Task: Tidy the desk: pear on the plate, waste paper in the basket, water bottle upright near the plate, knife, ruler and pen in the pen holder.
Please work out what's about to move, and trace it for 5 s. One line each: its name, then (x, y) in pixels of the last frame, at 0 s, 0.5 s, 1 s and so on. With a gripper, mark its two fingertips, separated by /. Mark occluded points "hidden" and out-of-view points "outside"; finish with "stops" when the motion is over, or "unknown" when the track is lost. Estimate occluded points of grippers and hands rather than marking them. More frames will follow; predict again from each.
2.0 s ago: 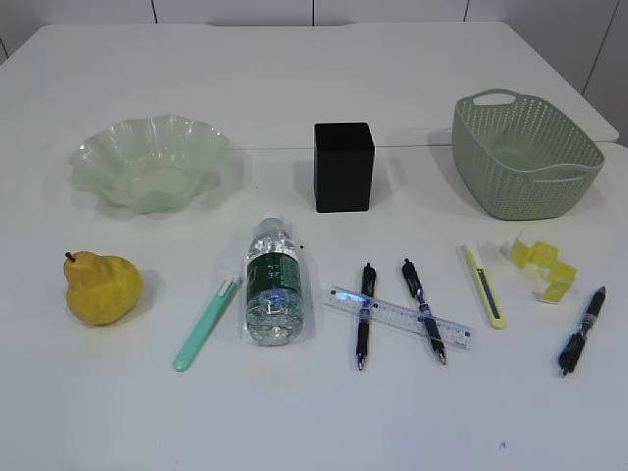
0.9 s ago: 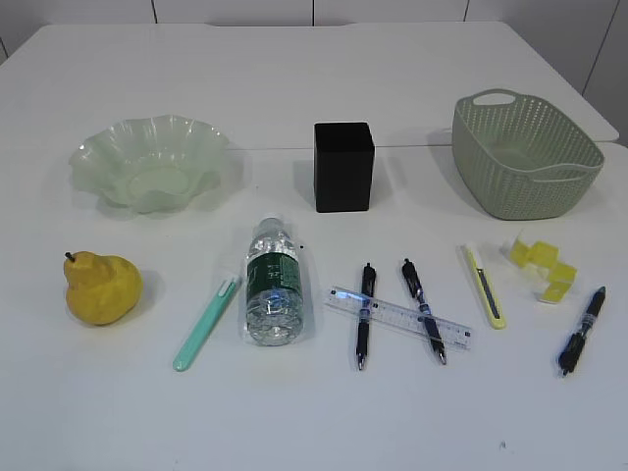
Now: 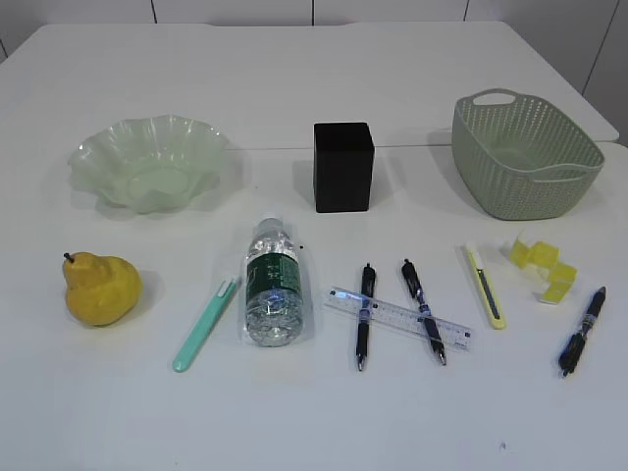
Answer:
yellow pear: (102, 288) (102, 288) (102, 288) (102, 288) (102, 288) (102, 288) (102, 288) (103, 287) (106, 286) (106, 286) (107, 240)
robot's left gripper: outside outside outside outside (15, 233)/(69, 229) (50, 262)/(108, 255) (67, 273)/(123, 264) (75, 285)/(130, 275) (87, 278)/(123, 271) (89, 278)/(122, 271) (86, 270)/(119, 264)

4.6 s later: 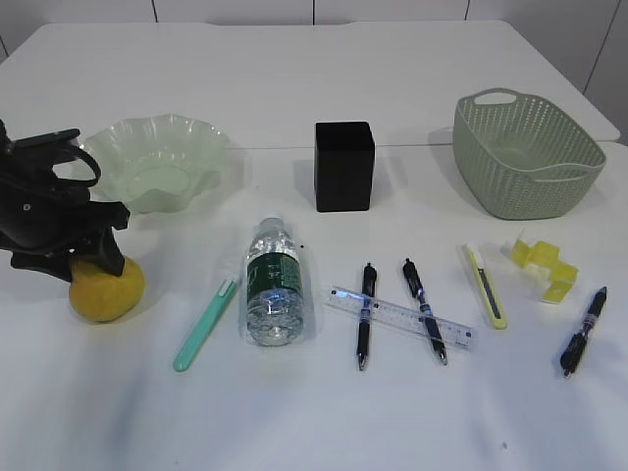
yellow pear: (106, 286) (107, 234) (108, 182) (113, 155) (126, 160) (138, 165) (142, 168) stops
robot's left gripper: (89, 278)/(122, 271) (84, 265)/(117, 259) (73, 194)/(107, 190) (113, 122)/(142, 118) (143, 134)/(169, 131) (130, 157)/(155, 153) (130, 154)/(159, 149) (125, 148)/(163, 141) (88, 111)/(131, 107) (22, 141)/(73, 142) outside/(14, 221)

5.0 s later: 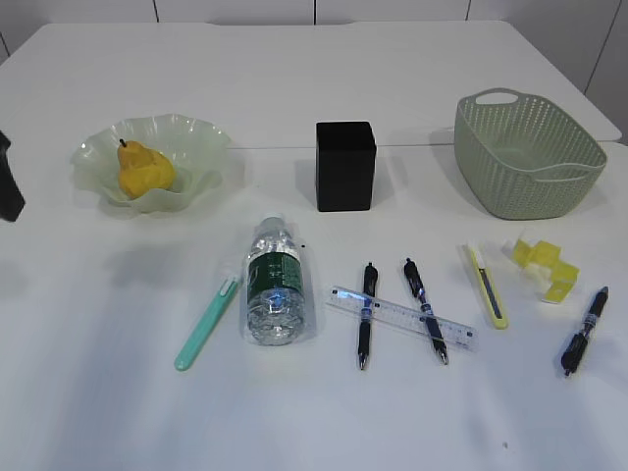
crumpled yellow paper: (544, 267) (544, 267) (544, 267) (544, 267) (544, 267) (543, 267) (542, 260) (547, 237) (544, 137) (525, 109) (518, 130)
robot's left gripper: outside/(17, 211) outside/(1, 300) outside/(2, 299) outside/(3, 294) outside/(5, 291) outside/(6, 288) outside/(6, 288) outside/(8, 283) outside/(9, 280) outside/(15, 279) outside/(18, 274)
robot's right gripper: outside (595, 231)/outside (557, 244)/(602, 241) (540, 272)/(582, 268) (526, 271)/(566, 267) (544, 269)/(555, 267) (550, 270)/(550, 270) (558, 242)/(558, 242) (559, 137)/(559, 137) (540, 101)/(540, 101) (522, 128)/(527, 129)

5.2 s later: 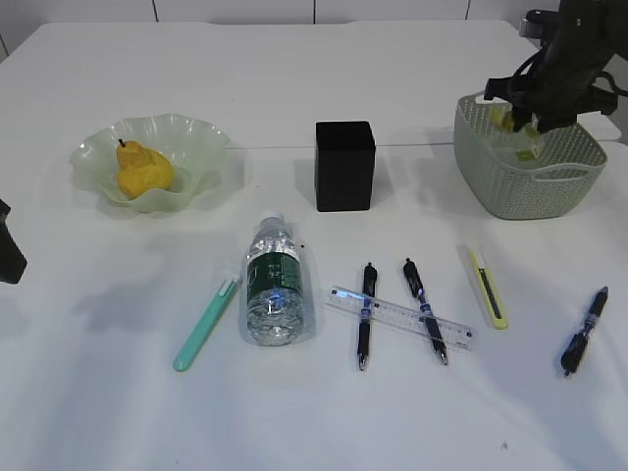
crumpled yellow paper: (517, 132) (516, 148) (515, 159) stops
robot's left gripper: outside/(18, 274) outside/(19, 273) outside/(19, 270) outside/(25, 253) (26, 233)/(75, 227) (163, 194)/(211, 189) (244, 185)/(289, 176) (255, 229)/(303, 218) (254, 236)/(307, 219) (258, 235)/(309, 222) (264, 258)/(314, 250)
robot's right gripper: (517, 127)/(538, 130) (508, 131)/(549, 137) (523, 98)/(569, 102) (526, 163)/(576, 162) (590, 280)/outside (598, 278)/outside (607, 281)/outside (613, 306)/outside (610, 302)/outside (608, 299)/outside (605, 296)/outside

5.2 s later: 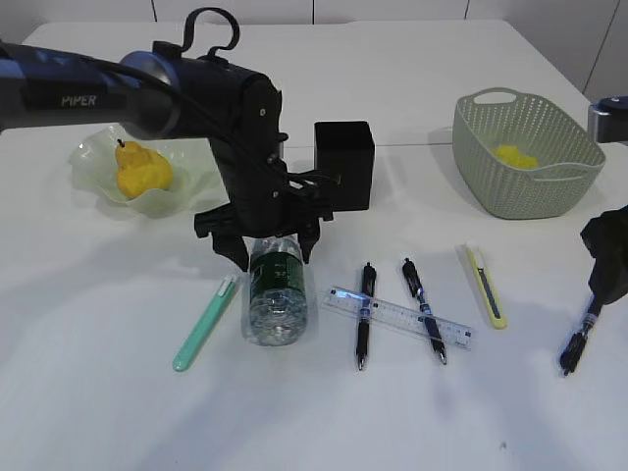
water bottle with green label: (277, 283) (276, 282) (276, 282) (266, 277) (236, 226) (177, 205) (134, 207) (125, 203) (127, 186) (136, 172) (148, 215)
robot's left gripper: (263, 265)/(313, 256) (269, 265)/(310, 258) (272, 263)/(304, 257) (266, 257)/(298, 254) (240, 198)/(272, 199) (185, 159)/(217, 160) (141, 169)/(174, 175) (118, 200)/(151, 205) (120, 171)/(154, 177) (132, 154)/(162, 161) (146, 199)/(174, 208)

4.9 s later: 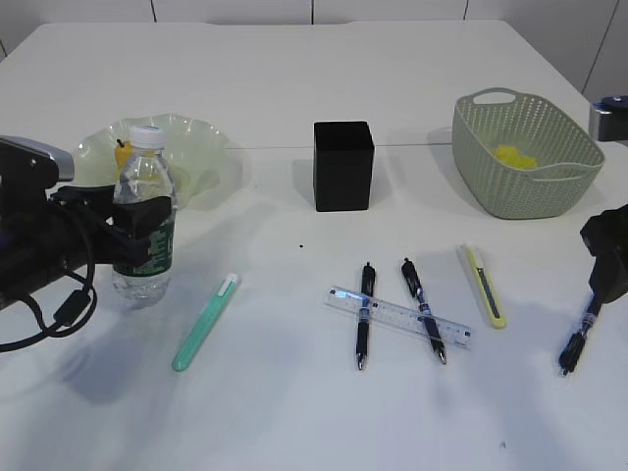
water bottle with green label: (145, 217) (165, 208) (175, 204) (177, 205) (173, 211) stops
robot's left gripper: (141, 193)/(169, 202) (166, 194)/(192, 204) (174, 195)/(201, 205) (174, 196)/(206, 208) (175, 203)/(208, 217) (172, 227)/(210, 242) (168, 205)/(208, 221) (154, 145)/(198, 164) (103, 74)/(156, 91) outside/(26, 101) outside
robot's right gripper: (605, 295)/outside (605, 295)/outside (603, 291)/outside (601, 287)/outside (601, 287)/outside (601, 287)/outside (601, 287)/outside (600, 287)/outside (600, 286)/outside (596, 280)/outside (595, 279)/outside

